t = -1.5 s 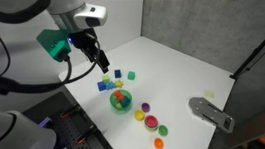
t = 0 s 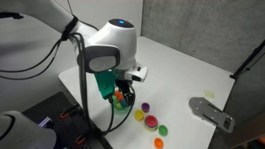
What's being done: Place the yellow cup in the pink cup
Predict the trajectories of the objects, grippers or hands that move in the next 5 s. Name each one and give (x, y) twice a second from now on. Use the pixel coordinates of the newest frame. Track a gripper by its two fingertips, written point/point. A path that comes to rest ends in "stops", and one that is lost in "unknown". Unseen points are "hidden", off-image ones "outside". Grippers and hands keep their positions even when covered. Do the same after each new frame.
yellow cup: (140, 115) (140, 115) (140, 115) (140, 115) (140, 115) (137, 117) (135, 119) (138, 120) (145, 120) (151, 121) (152, 122)
gripper: (127, 106)/(120, 92) (135, 113)/(130, 100) (138, 120)/(135, 107) (140, 125)/(137, 112) (140, 127)/(138, 115) (140, 124)/(139, 120) (136, 124)/(135, 123) (137, 125)/(137, 124) (144, 123)/(144, 121) (150, 124)/(150, 123) (152, 126)/(152, 124)

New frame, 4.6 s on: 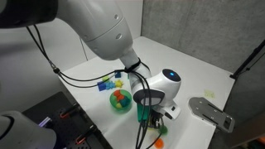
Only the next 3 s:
gripper: (151, 125)/(150, 123) (152, 125)/(152, 124) (151, 124)/(151, 122) (154, 125)/(152, 114) (145, 114)/(140, 99) (137, 97)/(129, 84) (134, 78)/(123, 68)

